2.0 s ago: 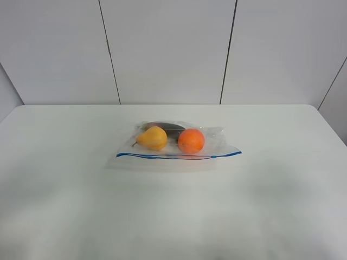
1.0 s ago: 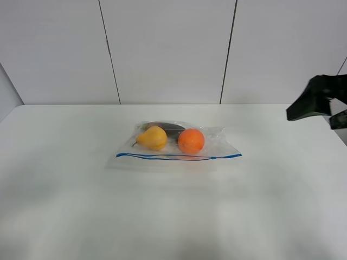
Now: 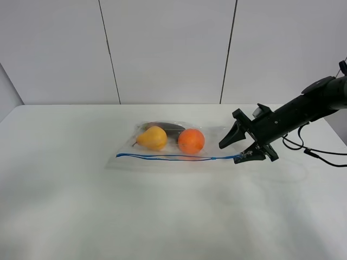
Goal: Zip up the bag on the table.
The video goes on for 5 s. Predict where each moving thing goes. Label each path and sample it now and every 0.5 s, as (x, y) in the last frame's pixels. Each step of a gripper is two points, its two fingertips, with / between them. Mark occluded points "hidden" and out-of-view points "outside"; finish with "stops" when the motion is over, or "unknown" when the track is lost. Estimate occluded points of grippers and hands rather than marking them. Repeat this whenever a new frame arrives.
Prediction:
left gripper: outside outside outside outside outside outside outside (74, 97)/(48, 69) (143, 124)/(122, 94) (200, 158)/(184, 126) (208, 166)/(198, 139)
right gripper: (220, 147)/(235, 162) (223, 153)/(229, 160) (223, 155)/(227, 159) (220, 152)/(222, 155) (216, 147)/(217, 149) stops

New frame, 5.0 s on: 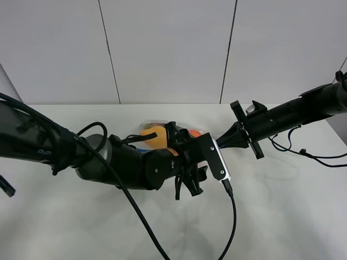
clear zip bag with blue seal holding produce: (173, 139) (173, 139) (173, 139) (173, 139) (173, 137) (175, 134) stops
left gripper: (208, 167)/(198, 140) (207, 158)/(203, 148) (206, 154)/(204, 151) (205, 153)/(204, 151) (181, 145)/(180, 142) (152, 137)/(151, 135) (131, 131)/(130, 129) (121, 132)/(116, 124) (121, 139)/(105, 116) (101, 142)/(86, 130) (100, 149)/(75, 149)

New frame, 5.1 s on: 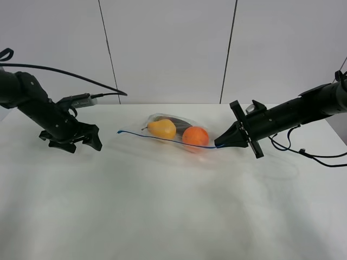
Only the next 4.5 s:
left gripper: (100, 151)/(73, 153) (81, 154)/(46, 158) (59, 158)/(16, 162) (12, 223)/(0, 227) outside outside outside outside outside outside
right gripper: (215, 144)/(216, 147) (215, 144)/(216, 147) (215, 144)/(216, 147) (215, 144)/(216, 147) (215, 144)/(217, 147) (218, 139)/(231, 148) (243, 131)/(270, 139) (280, 146)/(312, 146) (313, 185)/(346, 186) (343, 220)/(346, 222)

